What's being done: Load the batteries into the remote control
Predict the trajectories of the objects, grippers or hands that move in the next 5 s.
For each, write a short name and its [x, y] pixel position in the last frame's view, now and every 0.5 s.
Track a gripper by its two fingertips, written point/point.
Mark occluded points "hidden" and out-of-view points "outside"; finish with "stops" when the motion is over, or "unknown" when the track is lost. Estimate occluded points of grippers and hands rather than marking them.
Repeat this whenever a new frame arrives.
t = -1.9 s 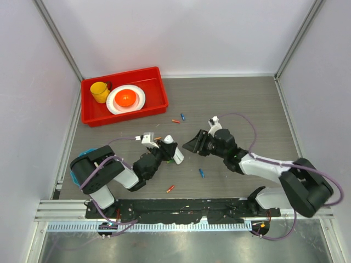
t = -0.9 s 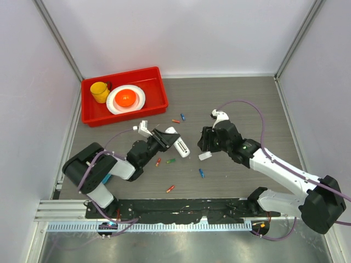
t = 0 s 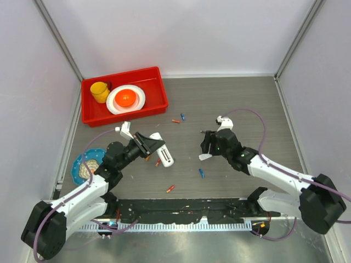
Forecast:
robot's right gripper: [202, 145]/[214, 145] [193, 137]/[203, 135] [183, 122]/[190, 121] [182, 114]/[188, 113] [181, 118]/[188, 116] [182, 118]/[187, 117] [184, 118]/[187, 117] [186, 118]/[188, 118] [186, 137]/[188, 136] [193, 148]/[194, 146] [192, 144]/[193, 143]

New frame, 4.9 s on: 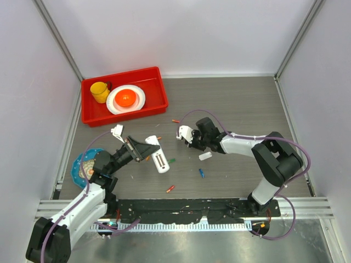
robot's right gripper: [192, 145]/[193, 143] [191, 147]/[193, 139] [188, 130]/[194, 121] [180, 110]/[195, 111] [182, 123]/[197, 128] [185, 133]/[200, 139] [185, 135]/[200, 141] [185, 138]/[199, 143] stops

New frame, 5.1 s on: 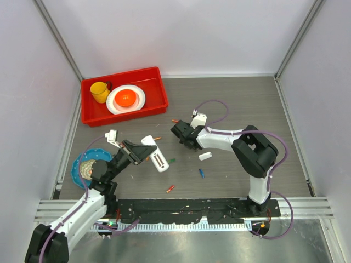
robot's right gripper: [188, 139]/[199, 143] [189, 140]/[199, 143] [191, 141]/[199, 143] [188, 140]/[194, 133] [190, 145]/[194, 137] [187, 149]/[191, 142] [186, 150]/[192, 140] [184, 137]/[197, 126] [187, 125]/[200, 129] [189, 139]/[199, 143] [188, 145]/[196, 148]

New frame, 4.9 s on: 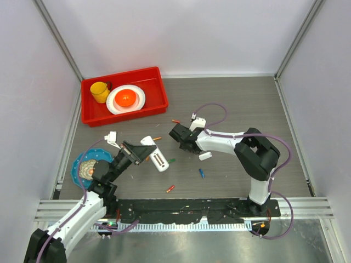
white remote control: [155, 154] [155, 154] [155, 154] [155, 154] [161, 153] [171, 151] [175, 150] stops
blue battery: hidden hidden hidden hidden hidden [194, 157] [186, 159] [181, 158] [179, 156] stops
robot's left gripper: [155, 146]/[155, 145] [155, 146]/[155, 145] [155, 146]/[155, 145] [155, 146]/[155, 145] [162, 148]/[163, 147] [172, 145]/[173, 144] [175, 143]/[176, 142] stops
robot's right gripper: [187, 145]/[196, 148] [190, 147]/[195, 148] [191, 147]/[195, 148] [193, 149]/[194, 149] [198, 142]/[198, 142] [197, 160]/[198, 159] [189, 162]/[190, 161] [183, 160]/[184, 159] [181, 158]/[182, 157] stops

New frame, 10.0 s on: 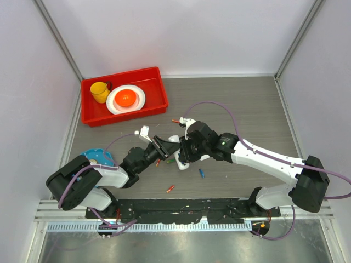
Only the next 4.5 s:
white remote control: [179, 152] [179, 152] [180, 150] [179, 143] [179, 141] [179, 141] [179, 141] [180, 144] [180, 147] [180, 148]
blue battery: [180, 156] [183, 159] [186, 159] [187, 152] [187, 148] [186, 148] [185, 147] [185, 150] [184, 154] [184, 155]
robot's left gripper: [180, 145]/[182, 144] [181, 145]/[182, 144] [181, 143]/[182, 141] [180, 136]/[180, 134] [179, 133]/[179, 131] [180, 132]/[180, 130] [179, 132]/[178, 130] [181, 136]/[180, 134] [180, 139]/[180, 137] [181, 140]/[180, 138]
robot's right gripper: [180, 158]/[183, 157] [179, 159]/[184, 157] [177, 155]/[183, 152] [175, 146]/[183, 143] [174, 136]/[183, 133] [183, 123]/[194, 120] [192, 133]/[204, 130] [191, 144]/[200, 140] [192, 152]/[199, 147] [190, 154]/[197, 149]

